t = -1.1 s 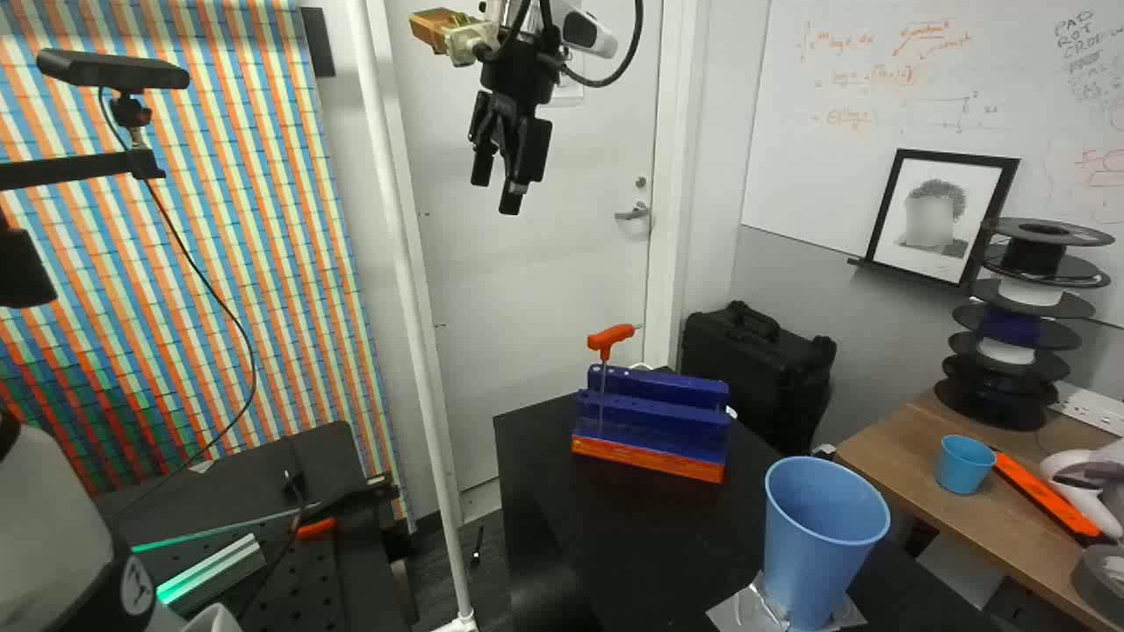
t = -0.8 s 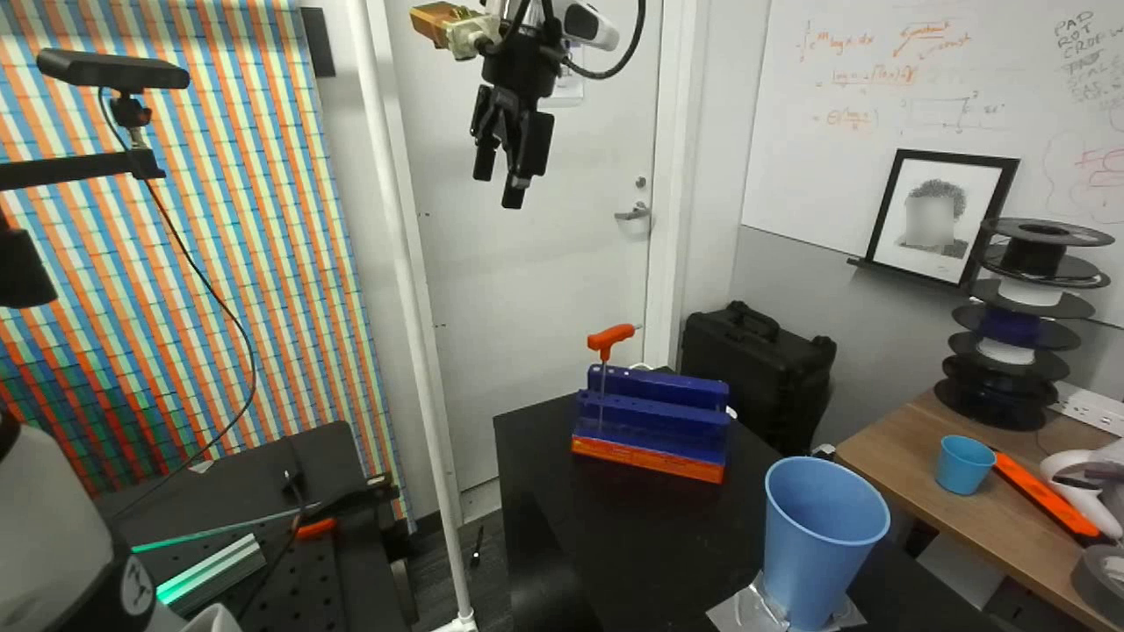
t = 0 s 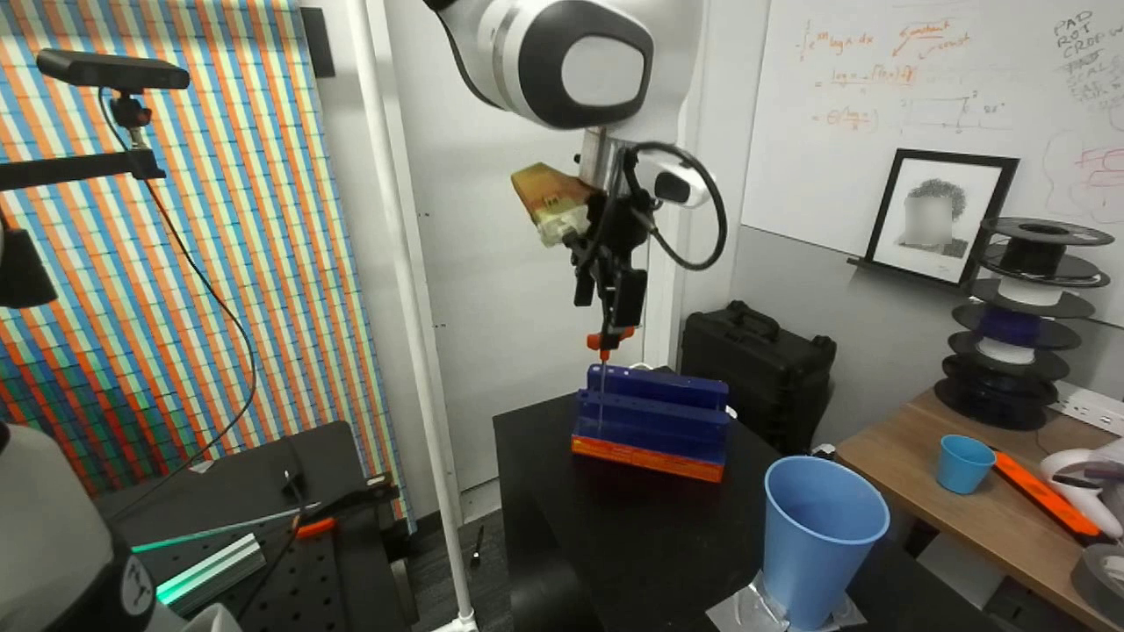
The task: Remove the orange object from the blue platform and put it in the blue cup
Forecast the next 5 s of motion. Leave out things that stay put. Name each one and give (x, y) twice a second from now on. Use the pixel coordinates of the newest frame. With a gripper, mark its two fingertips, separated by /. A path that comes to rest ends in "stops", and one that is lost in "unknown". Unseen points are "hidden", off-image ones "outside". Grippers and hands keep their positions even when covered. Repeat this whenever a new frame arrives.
orange T-handle hex key: (606, 365) (606, 365) (606, 368) (603, 358) (596, 310) (626, 260) (753, 315) (807, 379) (801, 344) (795, 309) (815, 330)
gripper: (607, 347)/(582, 308) (605, 398)/(584, 363) (606, 388)/(597, 379) (603, 380)/(598, 375) (595, 321)/(589, 317) (630, 261)/(623, 258) (767, 338)/(759, 332) (815, 407)/(807, 399) (832, 358)/(824, 350) (781, 324)/(775, 318) (815, 348)/(809, 341)

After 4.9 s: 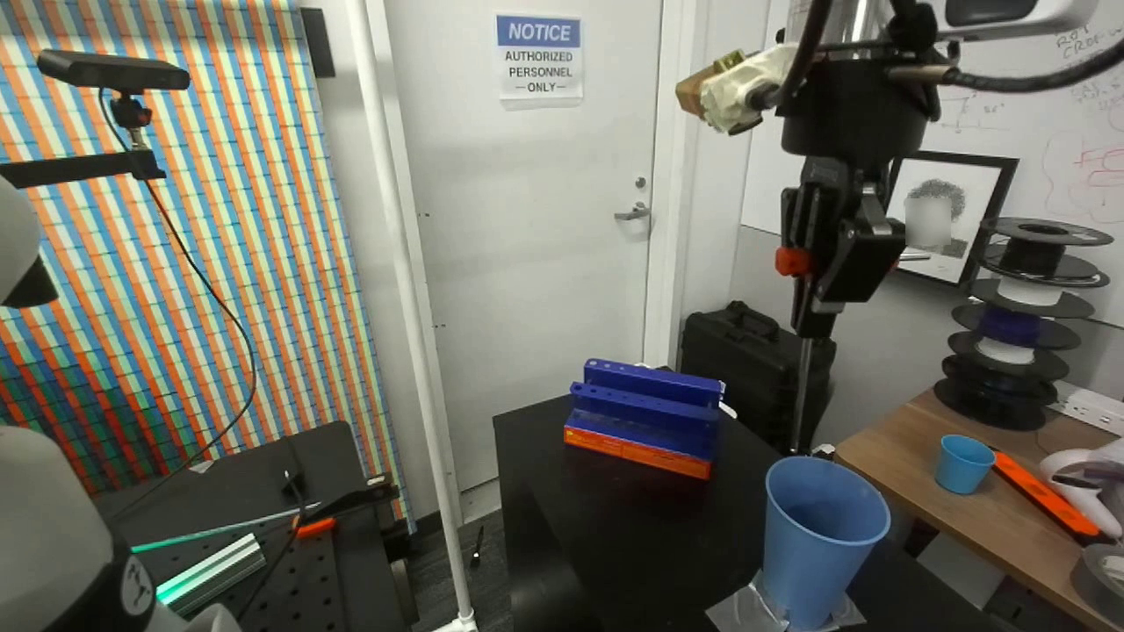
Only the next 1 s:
orange T-handle hex key: (815, 321) (815, 393) (815, 490)
gripper: (813, 341)/(807, 334) (806, 411)/(801, 402) (802, 462)/(792, 434)

